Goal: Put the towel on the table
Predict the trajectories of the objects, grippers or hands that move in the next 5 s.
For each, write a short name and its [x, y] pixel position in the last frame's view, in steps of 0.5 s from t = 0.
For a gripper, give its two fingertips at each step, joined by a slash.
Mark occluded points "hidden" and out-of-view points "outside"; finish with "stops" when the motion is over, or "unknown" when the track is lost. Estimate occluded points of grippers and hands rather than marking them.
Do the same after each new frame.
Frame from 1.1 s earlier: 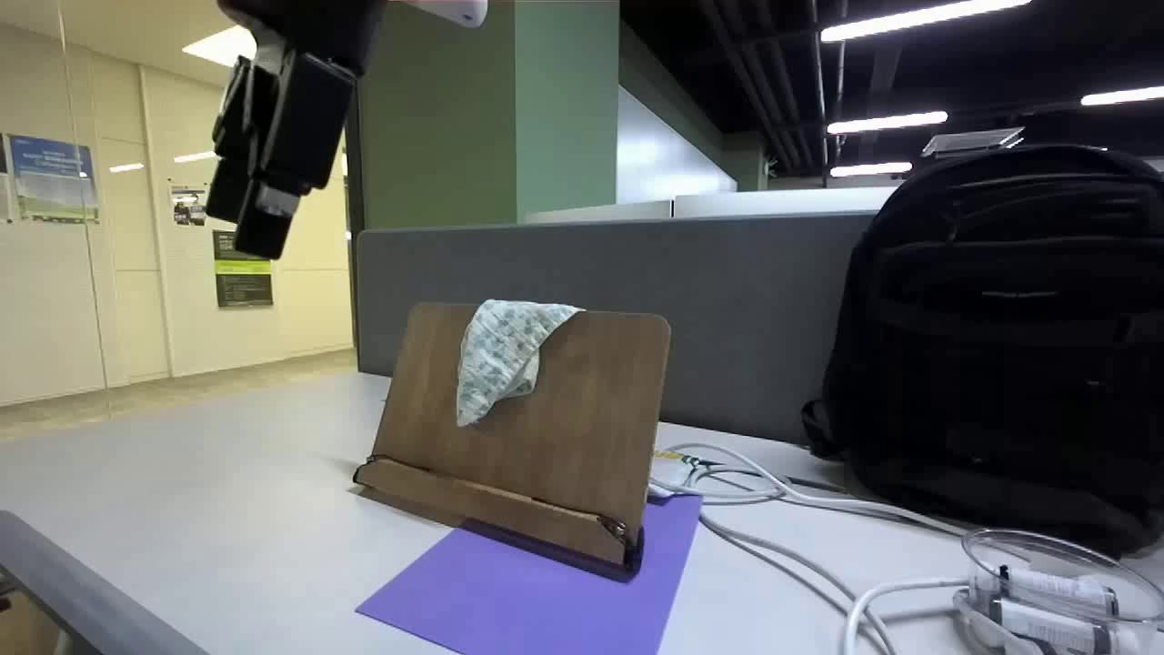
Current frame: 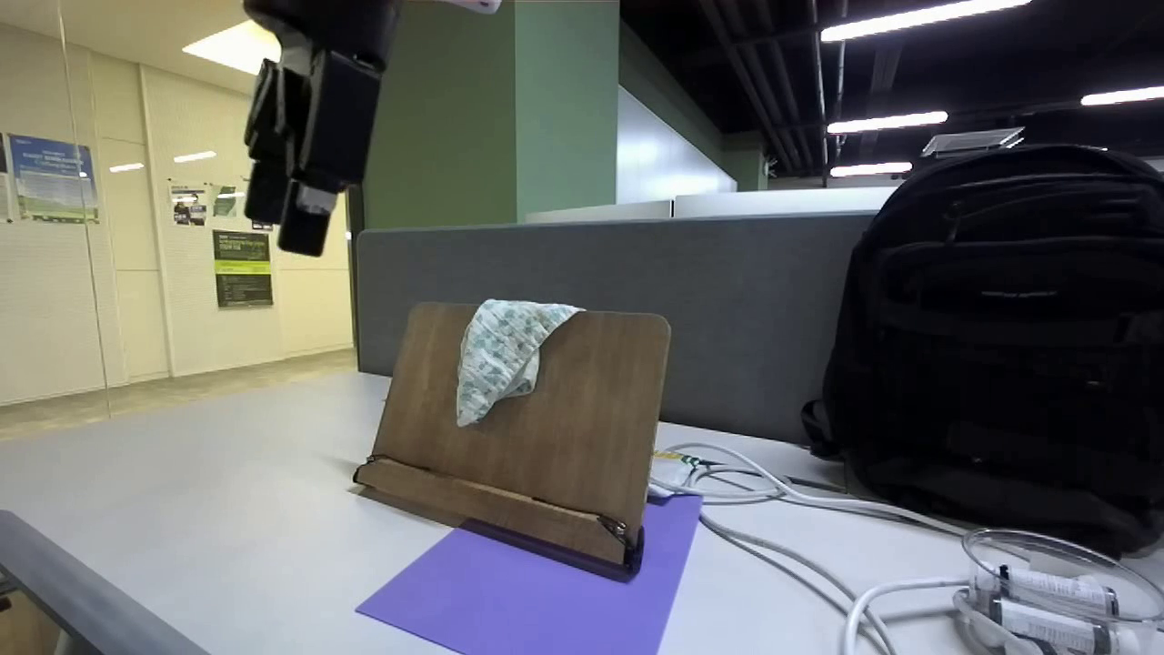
white towel with green pattern: [507, 349] [507, 349] [507, 349] [507, 349] [507, 349] [508, 352] [509, 354] [493, 363] [470, 375] [402, 432] [370, 479]
black robot gripper: [262, 220]/[300, 251] [417, 228]/[476, 244] [455, 264]/[520, 278] [463, 286]/[529, 290] [459, 307]/[521, 310] [469, 319]/[514, 322] [482, 330]/[507, 332] [458, 348]/[472, 350] [420, 368]/[426, 370] [370, 383]/[375, 386] [367, 373]/[384, 379]

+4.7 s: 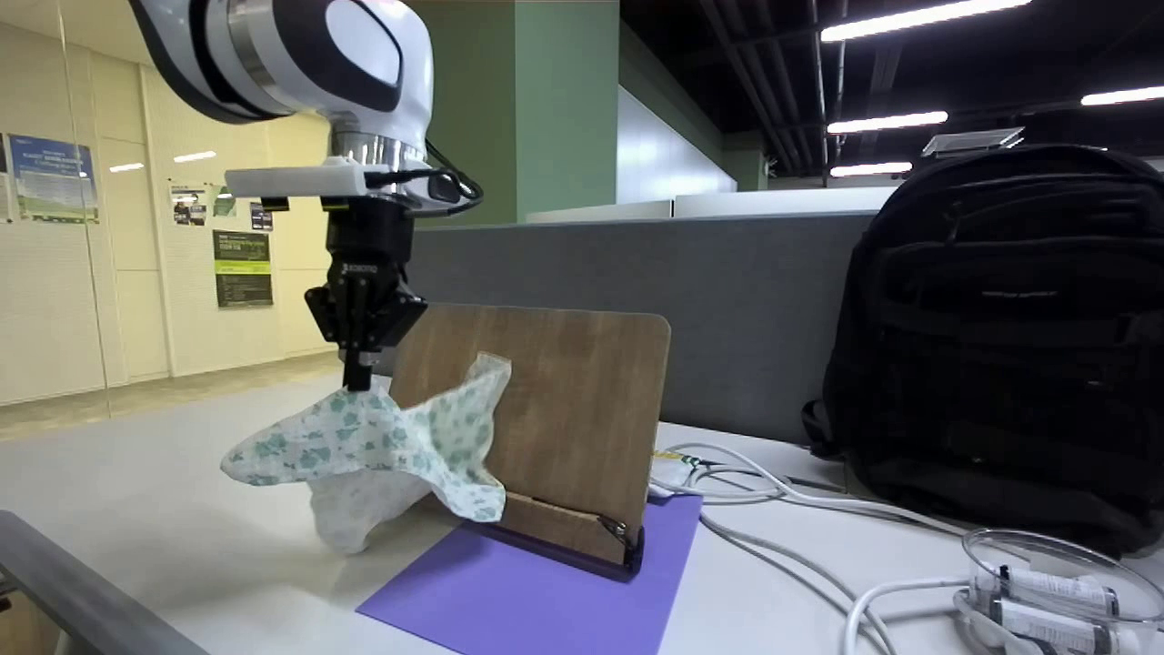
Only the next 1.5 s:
white towel with green pattern: [376, 453] [367, 491] [357, 530] [349, 560]
black robot gripper: [353, 388]/[358, 391] [374, 366]/[397, 372] [394, 345]/[435, 354] [411, 327]/[466, 338]

